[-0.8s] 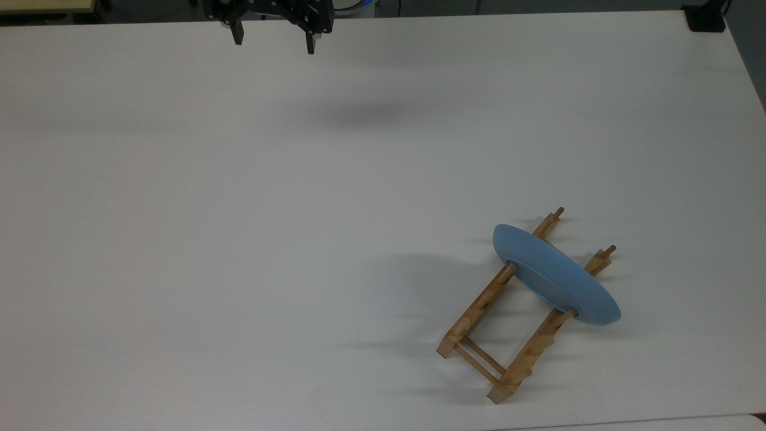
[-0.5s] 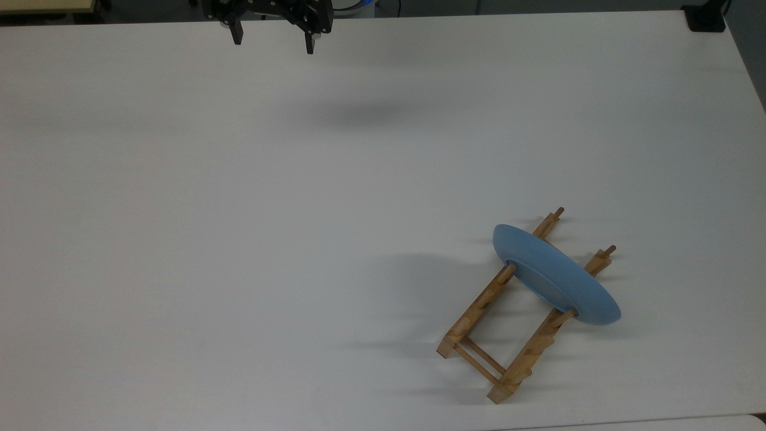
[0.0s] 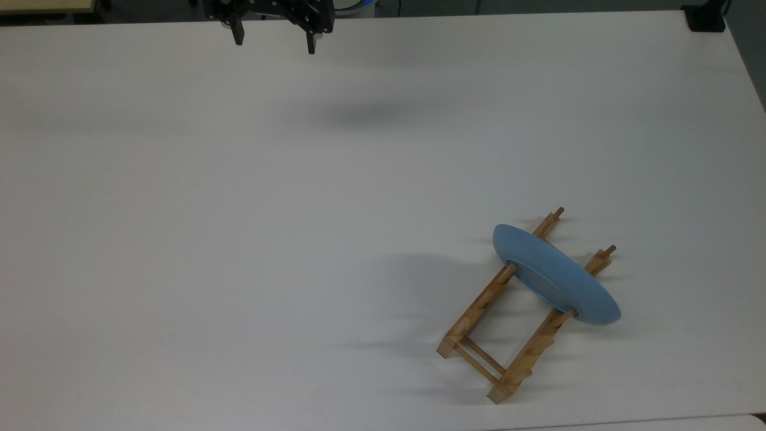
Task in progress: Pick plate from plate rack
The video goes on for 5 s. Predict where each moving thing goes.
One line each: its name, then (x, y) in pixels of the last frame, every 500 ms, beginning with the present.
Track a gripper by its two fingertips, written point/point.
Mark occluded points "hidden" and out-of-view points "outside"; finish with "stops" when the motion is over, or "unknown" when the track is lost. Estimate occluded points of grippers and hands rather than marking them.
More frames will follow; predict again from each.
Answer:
blue plate: (555, 274) (555, 274) (555, 274) (555, 274) (555, 274) (555, 274) (551, 272) (555, 268) (534, 249) (464, 189) (397, 121)
gripper: (246, 41)/(311, 50) (288, 54)/(356, 57) (357, 105)/(428, 111) (441, 134)/(504, 153) (455, 199)/(510, 221) (465, 211)/(516, 232) (491, 231)/(497, 233) (493, 230)/(495, 231) (476, 194)/(479, 195) (397, 174)/(400, 174) (322, 110)/(324, 109)

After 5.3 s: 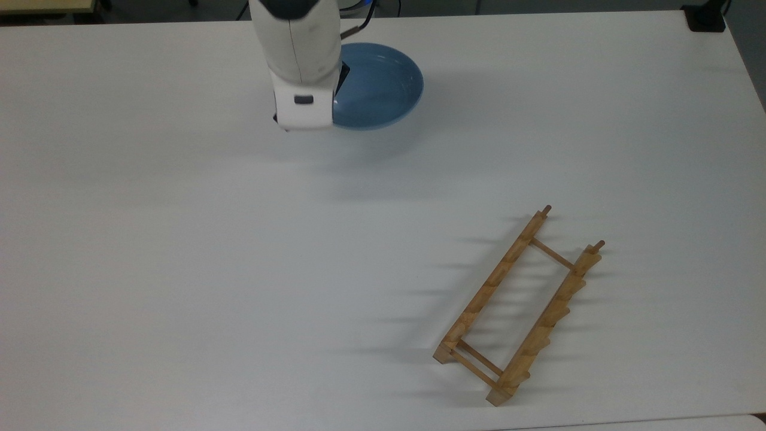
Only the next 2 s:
blue plate: (365, 86) (352, 113) (348, 120) stops
gripper: (317, 119)/(319, 117) (317, 150)/(318, 148) (310, 161)/(318, 153) (283, 153)/(331, 130) (280, 74)/(344, 71)

